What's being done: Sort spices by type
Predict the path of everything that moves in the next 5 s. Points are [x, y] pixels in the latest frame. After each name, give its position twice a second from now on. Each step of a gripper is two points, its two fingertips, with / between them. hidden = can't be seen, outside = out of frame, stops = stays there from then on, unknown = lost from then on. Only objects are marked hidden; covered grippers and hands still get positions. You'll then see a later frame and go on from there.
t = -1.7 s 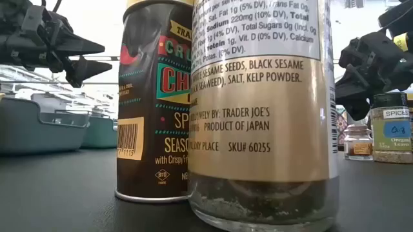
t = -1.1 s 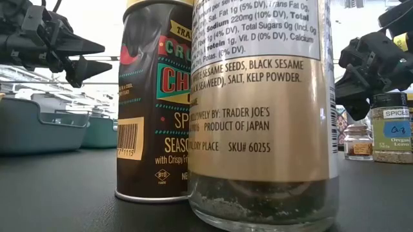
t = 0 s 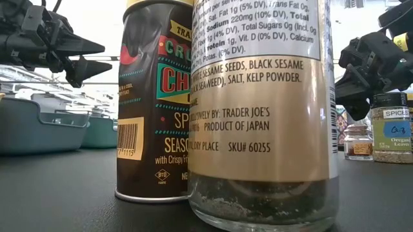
left gripper: [105, 48]/[112, 66] [105, 48]/[112, 66] [105, 48]/[112, 66] [107, 45]/[113, 65] [107, 31]/[112, 50] [105, 10]/[110, 27] [117, 29]/[116, 41] [121, 43]/[115, 50] [112, 46]/[102, 51] [100, 45]/[89, 50] [90, 45]/[78, 50]
right gripper: [325, 79]/[321, 98] [325, 79]/[321, 98] [325, 79]/[321, 98] [324, 77]/[320, 97] [315, 52]/[311, 73] [301, 13]/[298, 35] outside outside outside outside outside

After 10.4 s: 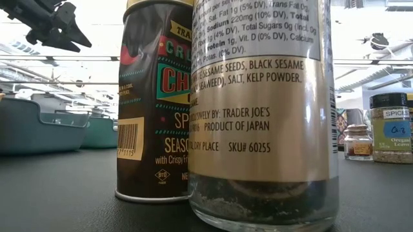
left gripper: [91, 46]/[80, 51] [91, 46]/[80, 51] [92, 46]/[81, 51] [92, 46]/[81, 51] [106, 37]/[101, 50] [118, 36]/[116, 53] [129, 38]/[127, 57] [132, 47]/[130, 65] stops
right gripper: outside outside outside outside outside outside [358, 56]/[384, 59] [379, 85]/[412, 81] [378, 99]/[412, 96] [375, 106]/[412, 102] [375, 107]/[412, 104]

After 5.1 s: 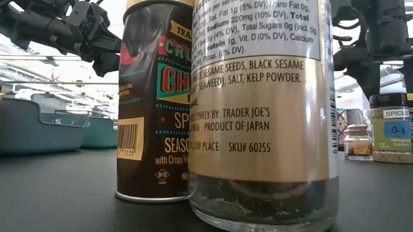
dark spice can with yellow lid: [400, 125] [401, 125] [402, 125] hidden [388, 110] [366, 90] hidden hidden hidden hidden hidden
small corked glass jar: [358, 142] [358, 142] [358, 142] [358, 142] [358, 142] [352, 142] [348, 142] stops
right gripper: [376, 108]/[412, 104] [381, 106]/[412, 104] [383, 106]/[412, 104] [384, 106]/[412, 104] [378, 97]/[409, 94] [353, 71]/[384, 70] [306, 44]/[333, 45] outside outside outside outside

